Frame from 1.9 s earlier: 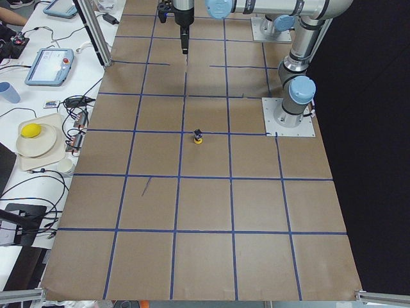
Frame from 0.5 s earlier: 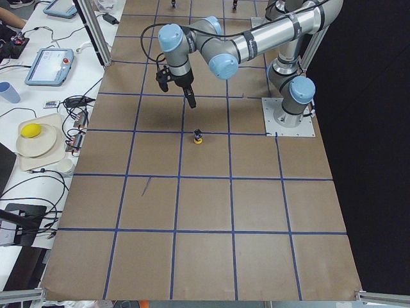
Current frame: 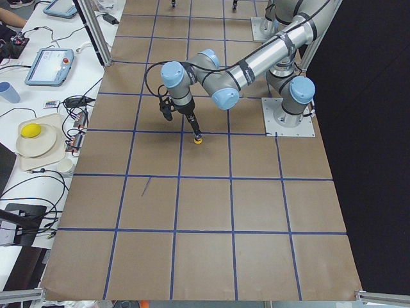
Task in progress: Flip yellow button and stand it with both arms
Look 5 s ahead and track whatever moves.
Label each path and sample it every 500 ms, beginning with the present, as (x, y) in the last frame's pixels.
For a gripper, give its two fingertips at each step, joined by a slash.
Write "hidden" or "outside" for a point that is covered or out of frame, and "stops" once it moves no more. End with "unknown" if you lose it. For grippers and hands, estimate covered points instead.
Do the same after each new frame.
black two-finger gripper: (199, 138)/(199, 132) (199, 139)/(199, 133) (200, 140)/(199, 135) (197, 139)/(197, 134) (193, 135)/(192, 131) (188, 118)/(187, 115) (183, 78)/(182, 76) (181, 10)/(178, 11) outside outside outside

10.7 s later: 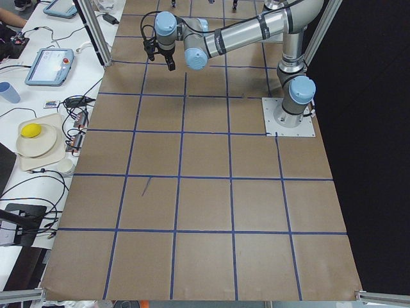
black two-finger gripper: (172, 71)/(172, 66) (178, 69)/(178, 65) (184, 68)/(185, 63) (188, 67)/(188, 63) (186, 68)/(186, 63) stops

